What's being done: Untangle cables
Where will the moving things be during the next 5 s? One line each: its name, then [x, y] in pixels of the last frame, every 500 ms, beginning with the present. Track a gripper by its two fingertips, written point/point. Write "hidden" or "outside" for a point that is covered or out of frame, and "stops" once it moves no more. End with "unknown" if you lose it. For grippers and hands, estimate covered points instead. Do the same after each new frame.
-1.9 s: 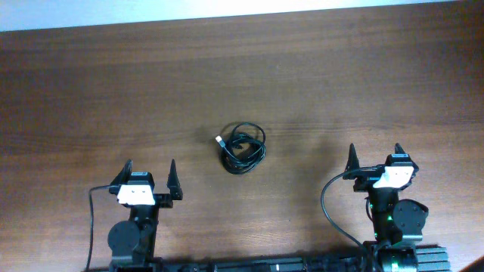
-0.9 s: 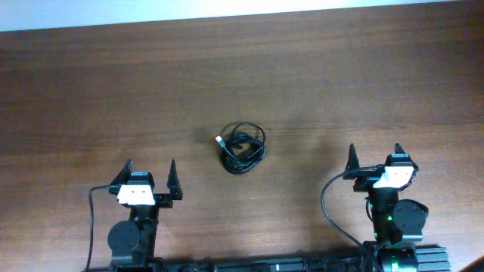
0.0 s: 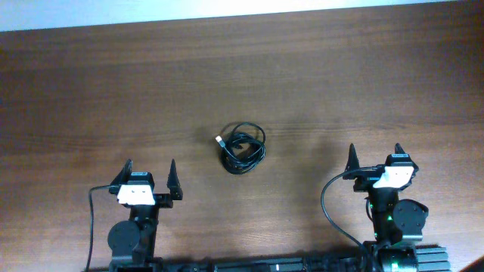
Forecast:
black cable with thick plugs: [244, 150] [244, 150] [244, 150] [244, 150] [244, 150] [241, 148] [234, 145] [231, 145] stops
long thin black cable: [244, 150] [244, 150] [244, 150] [244, 150] [244, 150] [241, 148] [234, 145] [231, 145] stops
black cable with silver plugs: [244, 150] [244, 150] [244, 150] [244, 150] [244, 150] [241, 148] [234, 145] [231, 145] stops
robot's left gripper: [132, 161]/[173, 161] [130, 161]/[171, 161] [130, 152]/[173, 155] [129, 122]/[172, 125] [202, 90]/[230, 104] [232, 140]/[241, 150] [216, 141]/[217, 141] [200, 123]/[225, 123] [223, 133]/[231, 138] [234, 126]/[234, 126] [215, 125]/[233, 136]
robot's right gripper: [353, 145]/[393, 145] [353, 145]/[393, 145] [353, 145]/[393, 145] [353, 145]/[393, 145] [353, 145]/[394, 145] [353, 145]/[394, 145] [355, 145]/[396, 145] [315, 166]/[342, 149] [306, 148]/[324, 142] [271, 156]/[282, 150] [260, 148]/[279, 141]

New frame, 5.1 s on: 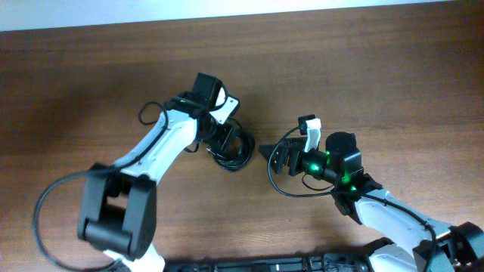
black cable with thick plugs: [231, 149] [235, 152] [236, 154] [239, 152] [247, 138] [251, 133] [256, 146] [259, 141] [260, 136] [259, 136] [262, 129]
long thin black cable: [231, 149] [235, 152] [236, 154] [239, 152] [247, 138] [250, 134] [254, 148] [257, 144] [257, 140] [257, 140] [259, 133]
black cable with silver plugs: [231, 149] [235, 152] [236, 154] [239, 152] [246, 139] [246, 137] [248, 153] [250, 150] [250, 146] [250, 145] [252, 140]
robot's left gripper: [214, 132]/[232, 142] [222, 144]/[222, 144] [226, 124]/[226, 124] [230, 114]/[230, 114] [235, 112]/[235, 112] [227, 122]/[233, 121] [214, 101]/[236, 119] [227, 117]/[240, 134] [240, 118]/[257, 130] [237, 137]/[251, 144] [246, 135]/[247, 135]
robot's right gripper: [260, 148]/[280, 141] [264, 149]/[285, 145] [255, 152]/[274, 159] [244, 156]/[256, 179] [249, 140]/[252, 156] [266, 128]/[266, 129] [274, 136]/[274, 136] [275, 132]/[275, 132] [277, 129]/[277, 129] [277, 128]/[277, 128] [279, 121]/[279, 120]

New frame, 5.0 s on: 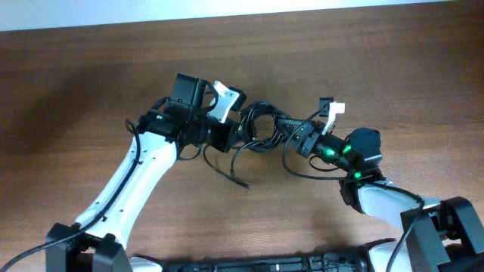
black cable with thick plugs: [262, 129] [255, 126] [260, 125] [257, 122] [244, 116] [231, 110] [259, 119] [240, 110] [213, 105] [208, 107] [204, 108]
long thin black cable: [259, 133] [252, 130] [257, 129] [255, 126] [243, 120] [231, 115] [259, 124] [274, 110] [248, 109] [240, 110] [240, 110]
black cable with silver plugs: [252, 140] [244, 137] [248, 136] [249, 135] [242, 133] [236, 130] [257, 135] [285, 109] [263, 109] [256, 110] [256, 110]
robot's left gripper: [246, 135]/[247, 135] [218, 122]/[218, 122] [247, 133]/[247, 133] [241, 128]/[242, 128] [234, 132]/[234, 132] [214, 107]/[214, 107] [244, 119]/[244, 119] [188, 123]/[188, 123] [167, 99]/[170, 98] [198, 97]/[221, 101] [194, 101]/[209, 97]
robot's right gripper: [279, 121]/[279, 120] [279, 123]/[285, 118] [251, 124]/[258, 123] [254, 120]/[254, 119] [288, 105]/[288, 105] [290, 115]/[300, 117] [271, 111]/[276, 115] [334, 91]/[334, 91] [357, 98]/[372, 104] [309, 92]/[331, 94] [263, 117]/[285, 110]

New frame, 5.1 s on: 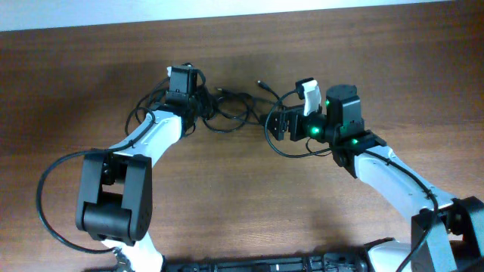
black cable with thick plugs: [203, 108] [208, 113] [213, 117] [196, 127] [178, 138] [160, 148] [187, 159] [200, 157] [211, 140] [225, 126] [296, 72]
long thin black cable: [240, 110] [240, 114] [240, 119] [271, 116] [302, 114] [333, 112] [341, 120] stops
black cable with silver plugs: [256, 110] [254, 115] [253, 119] [270, 117] [287, 114] [304, 112] [304, 113] stops
robot's left gripper: [193, 101]/[207, 97] [198, 104]/[198, 104] [210, 106]/[210, 106] [236, 109]/[236, 109] [175, 87]/[175, 87] [113, 84]/[113, 84] [195, 96]/[195, 96] [202, 104]/[202, 104] [201, 63]/[201, 63] [206, 59]/[206, 59] [155, 106]/[176, 81]
robot's right gripper: [262, 118]/[285, 111] [265, 120]/[290, 114] [237, 140]/[258, 129] [251, 117]/[279, 119] [304, 126]/[332, 142] [342, 136]/[369, 154] [289, 131]/[310, 115] [220, 143]/[231, 110] [197, 153]/[213, 120] [213, 127]/[213, 126] [257, 71]/[257, 71]

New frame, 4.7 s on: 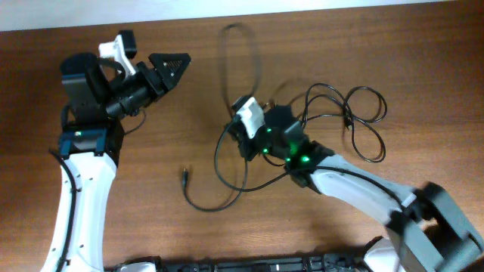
black cable with thick plugs: [229, 122] [340, 38] [442, 64] [445, 45] [439, 47] stops
long thin black cable: [342, 121] [342, 121] [342, 121] [342, 121] [342, 121] [342, 121] [342, 121] [342, 121] [333, 110] [343, 110] [363, 120]
black cable with silver plugs: [304, 117] [304, 117] [304, 117] [304, 117] [304, 117] [304, 117] [304, 117] [304, 117] [301, 113] [299, 109] [298, 104]
robot's left gripper: [178, 70]/[189, 59] [153, 115]/[174, 88] [153, 119]/[174, 92] [153, 119]/[174, 92] [153, 119]/[174, 92] [153, 119]/[174, 92] [153, 119]/[174, 92] [153, 119]/[174, 92] [153, 119]/[174, 92] [153, 119]/[174, 92] [146, 127]/[169, 100]
robot's right gripper: [227, 126]/[227, 126] [321, 16]/[321, 16] outside outside [401, 54]/[431, 61] [423, 50]/[460, 65] [301, 92]/[333, 99] [303, 66]/[322, 93] [300, 69]/[301, 69] [259, 90]/[259, 90] [413, 89]/[413, 89]

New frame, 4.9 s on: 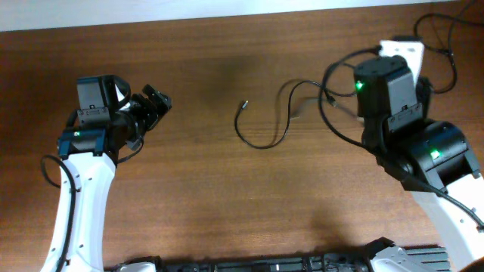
long thin black cable: [363, 117] [361, 135] [359, 153] [357, 153] [341, 149] [311, 143] [298, 152] [299, 156] [339, 151] [400, 145] [458, 142]
robot's right gripper: [399, 78]/[399, 78] [350, 108]/[350, 108] [354, 108]/[395, 112] [383, 114]/[417, 116] [391, 122]/[391, 122] [325, 109]/[325, 109] [280, 138]/[302, 134] [297, 140]/[332, 141] [340, 152]/[340, 152] [480, 139]/[480, 139] [482, 135]/outside

